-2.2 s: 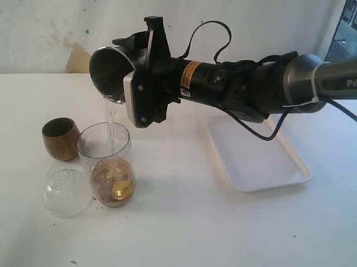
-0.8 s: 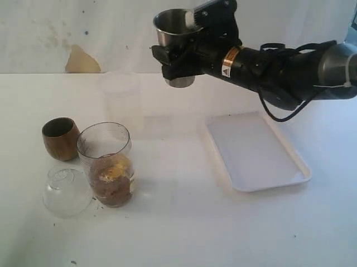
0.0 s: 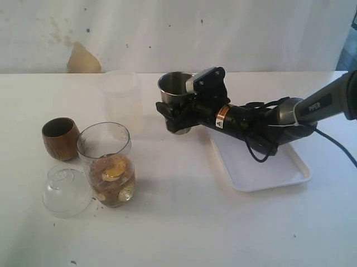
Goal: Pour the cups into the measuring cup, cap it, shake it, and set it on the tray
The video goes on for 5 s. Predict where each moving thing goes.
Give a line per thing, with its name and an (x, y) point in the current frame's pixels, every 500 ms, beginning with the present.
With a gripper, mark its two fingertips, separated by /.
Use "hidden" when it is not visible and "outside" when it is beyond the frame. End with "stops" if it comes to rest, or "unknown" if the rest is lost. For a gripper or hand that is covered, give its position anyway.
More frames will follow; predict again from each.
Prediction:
stainless steel cup: (177, 102) (178, 109) (175, 114) (176, 111) (176, 110) (177, 115) stops
robot's right gripper: (151, 111)/(174, 97) (152, 119)/(174, 105) (149, 121)/(173, 105) (147, 109)/(173, 92) (147, 110)/(172, 92) (145, 113)/(174, 92) (143, 103)/(174, 81) (133, 63)/(167, 40) (114, 35)/(149, 3) (110, 32)/(124, 11) (39, 101)/(64, 70)

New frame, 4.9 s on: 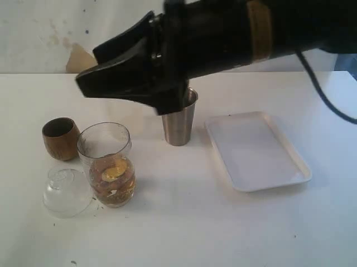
clear domed lid: (68, 192) (68, 192) (68, 192) (68, 192) (68, 192) (68, 192) (68, 192) (68, 192) (68, 192) (59, 190) (45, 186)
robot's right gripper: (66, 97)/(82, 68) (3, 47)/(38, 8) outside/(2, 122) (3, 195)/(33, 166) (21, 189)/(46, 160) (22, 194)/(48, 166) (16, 193)/(43, 166) outside/(22, 139) (15, 183)/(39, 155) (30, 192)/(52, 163) (37, 202)/(58, 173)

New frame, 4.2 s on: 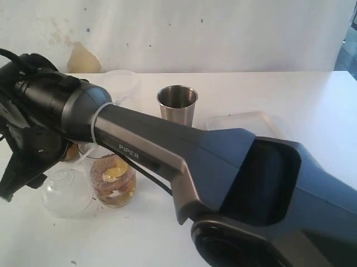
clear domed lid: (68, 192) (54, 189) (40, 185) (26, 181) (30, 101) (83, 103) (105, 129) (110, 129) (101, 131) (102, 135) (103, 135)
robot's right gripper: (26, 191)/(49, 163) (33, 196)/(55, 168) (39, 199)/(56, 176) outside/(19, 166) outside/(17, 70) (52, 95)/(78, 73) (78, 124)/(101, 101) (85, 125)/(107, 104) (72, 126)/(96, 106) (74, 128)/(97, 108) (74, 129)/(97, 109)

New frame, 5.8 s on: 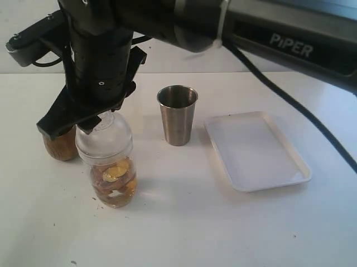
robot's right gripper: (75, 135)/(100, 113) (71, 112)/(98, 90) (81, 102)/(81, 101) (85, 122)/(85, 122) (86, 121)/(86, 121) (72, 97)/(72, 97) (76, 111)/(76, 111) (83, 122)/(83, 122) (83, 121)/(83, 121) (87, 104)/(87, 104) (92, 117)/(92, 117)

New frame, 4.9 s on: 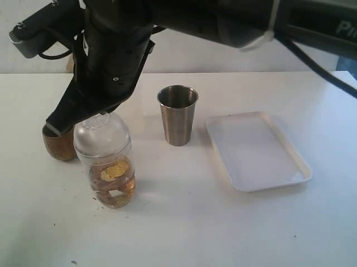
robot's right gripper: (92, 116)/(92, 116) (96, 120)/(96, 120) (86, 114)/(86, 114) (81, 121)/(81, 121) (79, 124)/(79, 124) (79, 128)/(79, 128) (78, 127)/(78, 127) (61, 85)/(61, 85) (101, 119)/(101, 119) (86, 82)/(86, 82) (91, 107)/(91, 107)

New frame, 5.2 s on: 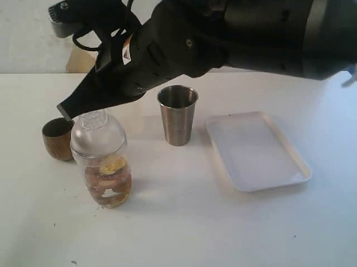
clear domed lid: (98, 136) (99, 137) (98, 136) (98, 136) (98, 136) (98, 136) (98, 126) (101, 89) (103, 51) (111, 31) (134, 13)
clear measuring cup: (104, 167) (104, 167) (104, 167) (103, 167) (103, 167) (103, 167) (104, 159) (106, 129) (108, 99) (121, 86) (146, 73)
robot's right gripper: (90, 99)/(90, 99) (94, 96)/(94, 96) (67, 109)/(129, 64) (103, 189)/(155, 142) (87, 194)/(137, 154) (65, 185)/(114, 150) (63, 185)/(111, 151) (63, 186)/(110, 150) (55, 160)/(98, 131) (80, 106)/(126, 77) (113, 77)/(158, 54)

